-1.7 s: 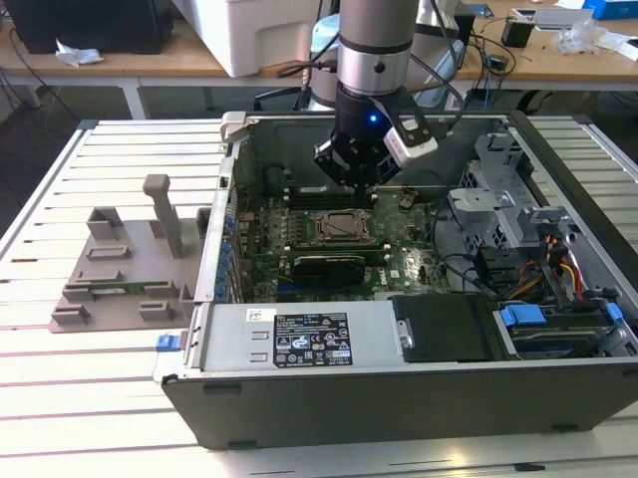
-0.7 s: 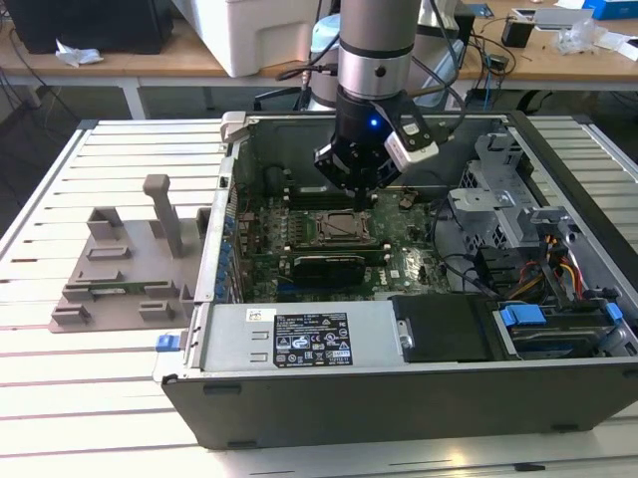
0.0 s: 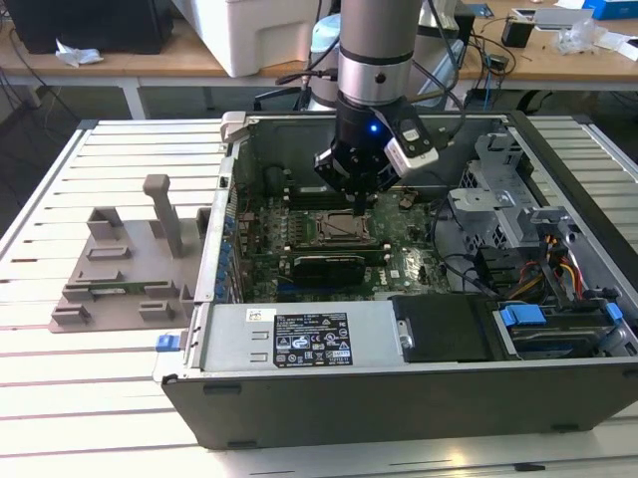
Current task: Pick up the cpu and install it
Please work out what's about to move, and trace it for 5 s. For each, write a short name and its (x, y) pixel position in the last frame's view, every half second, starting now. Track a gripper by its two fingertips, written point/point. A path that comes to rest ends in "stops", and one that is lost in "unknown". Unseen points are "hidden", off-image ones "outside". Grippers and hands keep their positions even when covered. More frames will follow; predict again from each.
gripper: (358, 212)/(357, 212) (357, 215)/(356, 215) (355, 213)/(355, 213) (352, 219)/(352, 219) (340, 226)/(339, 226) (326, 234)/(326, 234) (321, 242)/(320, 242) (316, 245)/(315, 245) stops

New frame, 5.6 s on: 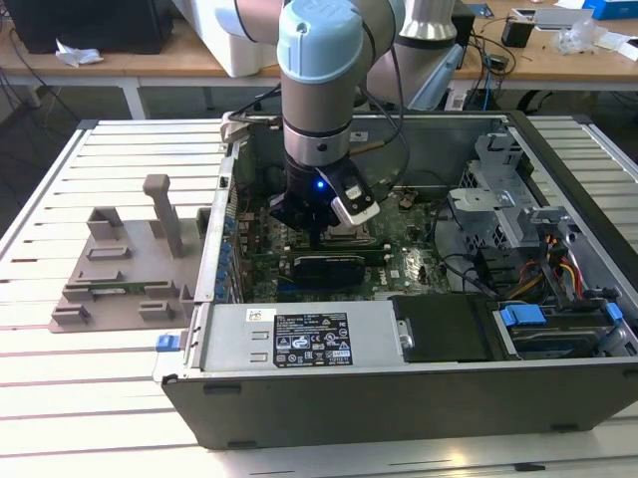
gripper: (313, 241)/(313, 241) (313, 240)/(313, 240) (314, 233)/(313, 233) (318, 229)/(318, 229) (337, 225)/(336, 225) (344, 222)/(343, 222) (344, 218)/(344, 218) (345, 210)/(345, 210) (346, 203)/(345, 203) (346, 196)/(346, 196) (347, 192)/(347, 192)

